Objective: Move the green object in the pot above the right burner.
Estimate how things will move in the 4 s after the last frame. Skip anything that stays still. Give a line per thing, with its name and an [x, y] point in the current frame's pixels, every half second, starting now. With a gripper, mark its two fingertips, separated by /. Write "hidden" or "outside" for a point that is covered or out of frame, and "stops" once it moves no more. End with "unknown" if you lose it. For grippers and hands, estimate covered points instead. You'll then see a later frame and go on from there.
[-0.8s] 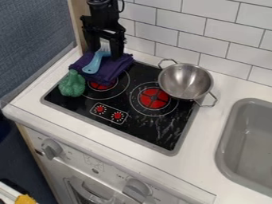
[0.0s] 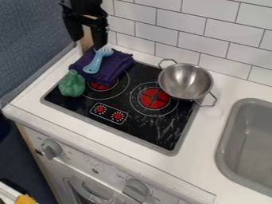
green toy broccoli: [72, 84] [72, 84] [73, 84] [72, 85] [75, 82] [121, 78] [172, 77] [183, 81] [185, 84]
black robot gripper: [76, 41]/[99, 49] [70, 57]/[90, 66] [63, 74]/[81, 84] [62, 80]/[76, 88] [66, 76]/[78, 82] [113, 70]/[124, 78] [164, 69]/[175, 77] [173, 68]/[187, 78] [164, 62]/[185, 75]

